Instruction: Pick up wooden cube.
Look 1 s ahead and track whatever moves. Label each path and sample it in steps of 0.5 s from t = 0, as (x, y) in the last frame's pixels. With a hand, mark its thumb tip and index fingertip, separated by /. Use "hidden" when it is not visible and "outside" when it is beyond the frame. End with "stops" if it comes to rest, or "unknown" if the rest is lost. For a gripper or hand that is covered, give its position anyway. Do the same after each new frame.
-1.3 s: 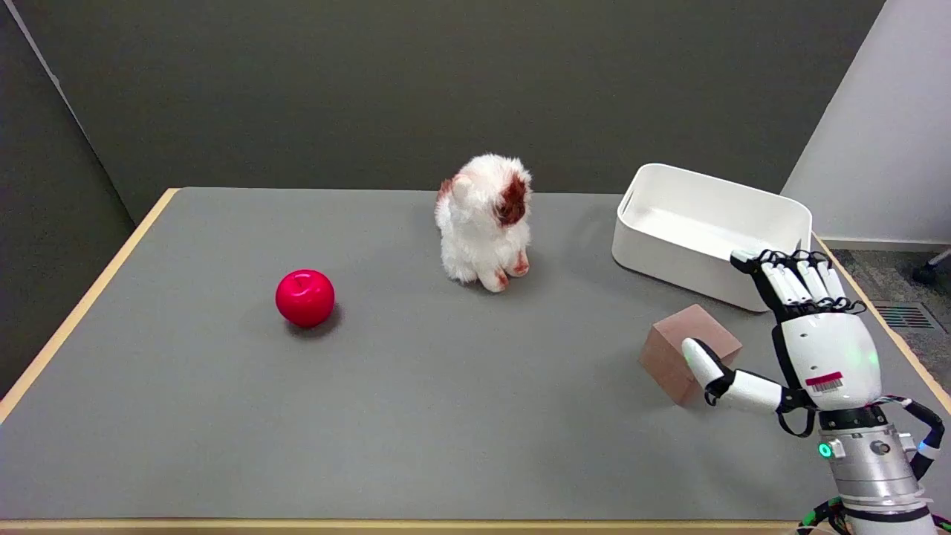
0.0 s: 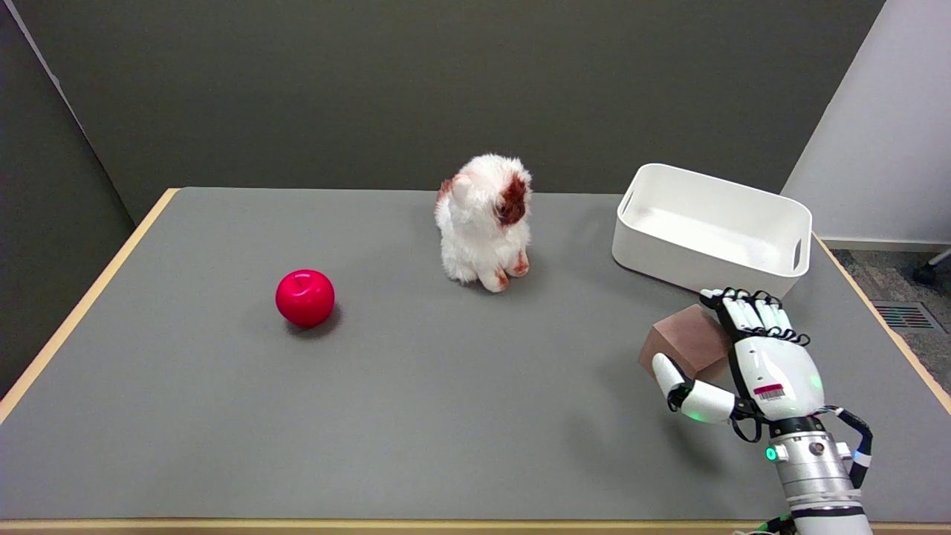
white robot hand: (658, 360)/(704, 296) (645, 352)/(691, 294) (639, 346)/(684, 284)

